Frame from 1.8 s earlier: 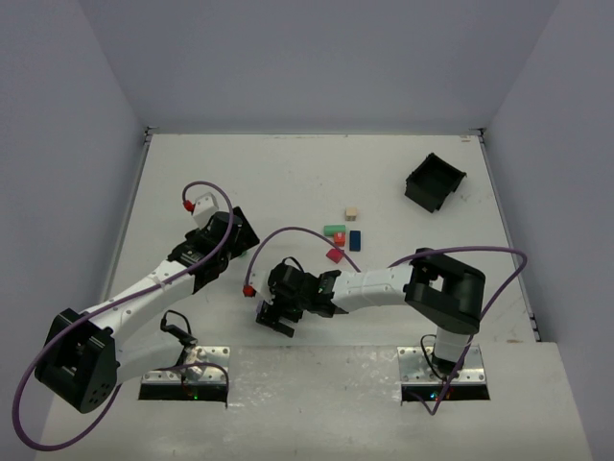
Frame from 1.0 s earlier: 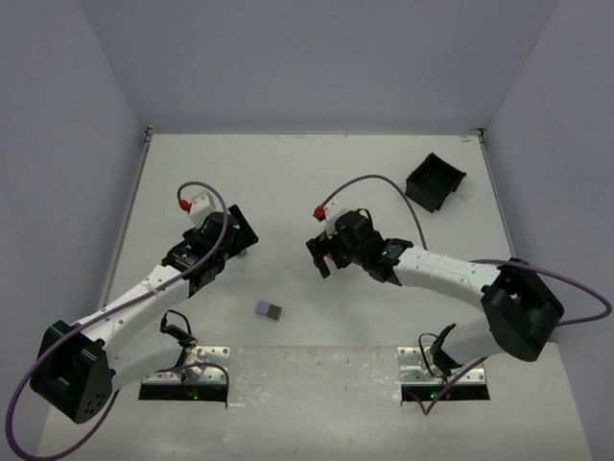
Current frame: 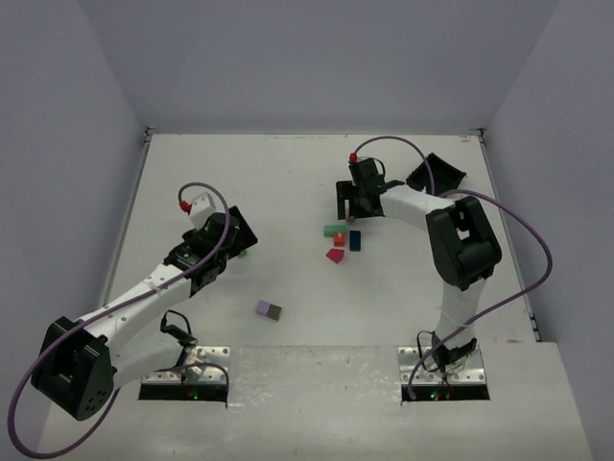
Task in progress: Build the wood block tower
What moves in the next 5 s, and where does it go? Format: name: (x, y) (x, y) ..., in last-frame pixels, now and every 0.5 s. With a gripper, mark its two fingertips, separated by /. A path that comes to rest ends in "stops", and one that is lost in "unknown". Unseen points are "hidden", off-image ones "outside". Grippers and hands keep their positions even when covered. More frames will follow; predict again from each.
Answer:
natural wood cube: (351, 213) hidden (339, 208) hidden hidden hidden hidden hidden hidden hidden hidden
robot's right gripper: (341, 214)/(366, 214) (347, 217)/(355, 217) (336, 218)/(342, 214) (315, 305)/(318, 297) (306, 322)/(309, 314) (296, 327)/(299, 319) (291, 327)/(294, 319) (289, 327)/(293, 318) (288, 326)/(293, 316) (286, 327)/(292, 312) (286, 325)/(292, 310)

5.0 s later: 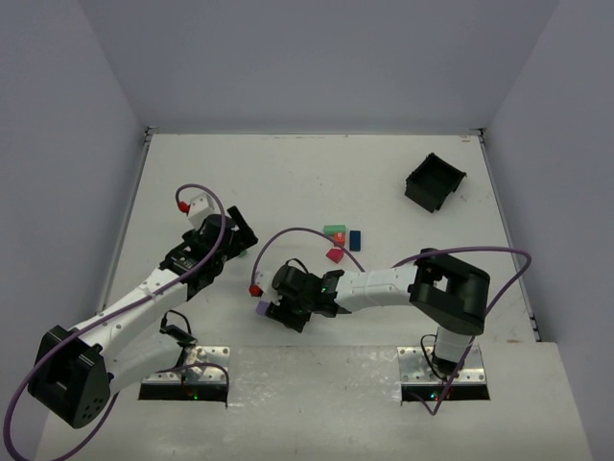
green cylinder: (240, 251) (240, 251) (240, 251) hidden (240, 251) hidden hidden (307, 273) stops
robot's left gripper: (222, 244)/(252, 231) (222, 244)/(252, 231) (221, 245)/(250, 231) (219, 249)/(249, 236) (226, 246)/(251, 236) (234, 248)/(249, 242) (241, 244)/(248, 242) (309, 249)/(313, 256) (311, 276)/(312, 285) (312, 273)/(313, 281) (312, 271)/(313, 279)
robot's right gripper: (286, 325)/(292, 310) (284, 325)/(291, 308) (278, 323)/(292, 293) (294, 306)/(313, 276) (306, 295)/(327, 270) (307, 291)/(329, 268) (309, 286)/(333, 266) (315, 273)/(337, 259) (316, 275)/(333, 260) (311, 284)/(319, 275) (310, 280)/(317, 273)

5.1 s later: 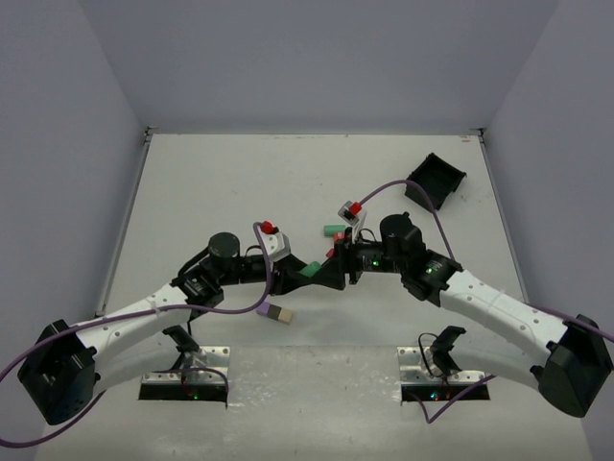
green cylinder: (309, 271) (307, 269) (306, 270) (327, 257) (303, 285) hidden hidden hidden hidden hidden hidden
robot's left gripper: (312, 271)/(313, 279) (311, 269)/(313, 277) (308, 257)/(315, 282) (294, 240)/(313, 266) (234, 223)/(263, 212) (215, 238)/(242, 223) stops
robot's right gripper: (310, 279)/(317, 272) (307, 271)/(315, 266) (309, 270)/(313, 267) (328, 255)/(334, 252) (306, 289)/(310, 282) (271, 296)/(275, 288) (263, 304)/(266, 296) stops

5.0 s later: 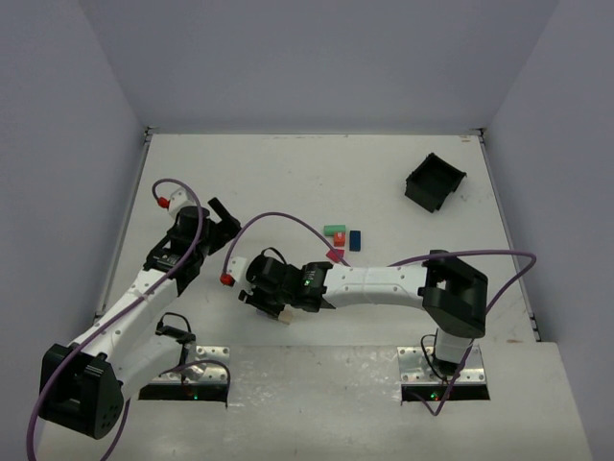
robot's right gripper: (259, 306)/(262, 298) (259, 306)/(262, 298) (260, 306)/(263, 299) (260, 307)/(264, 299) (259, 309)/(265, 297) (259, 310)/(266, 293) (258, 312)/(266, 293) (261, 319)/(273, 285) (303, 266)/(321, 236) (336, 235)/(350, 209) (327, 229)/(340, 204)

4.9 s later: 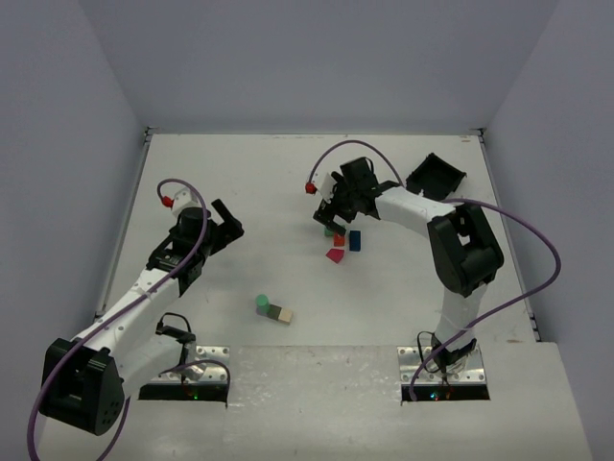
green cylinder: (335, 230) (335, 230) (332, 229) (312, 234) (305, 250) (304, 251) (302, 249) (303, 253) (300, 265) (296, 291) (291, 297)
robot's left gripper: (211, 238)/(239, 223) (211, 238)/(239, 224) (215, 237)/(243, 224) (267, 233)/(288, 234) (286, 242)/(303, 244) (294, 243)/(301, 245) (296, 244)/(300, 245) (293, 244)/(297, 245) (298, 258)/(303, 259) (298, 287)/(304, 291) (291, 285)/(298, 289)
robot's right gripper: (327, 228)/(340, 202) (331, 237)/(342, 216) (333, 231)/(336, 226) (312, 242)/(314, 235) (302, 263)/(303, 255) (301, 258)/(303, 250) (300, 257)/(302, 249) (298, 269)/(307, 239) (338, 246)/(367, 233) (346, 250)/(376, 238) (350, 253)/(379, 240)

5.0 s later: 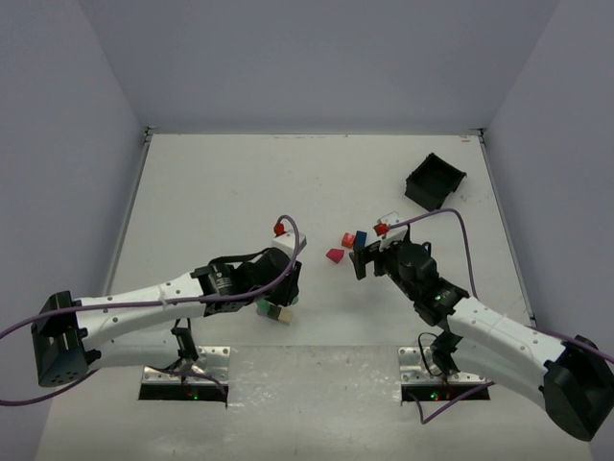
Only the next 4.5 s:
robot's left gripper: (291, 286)/(297, 290) (289, 300)/(295, 304) stops

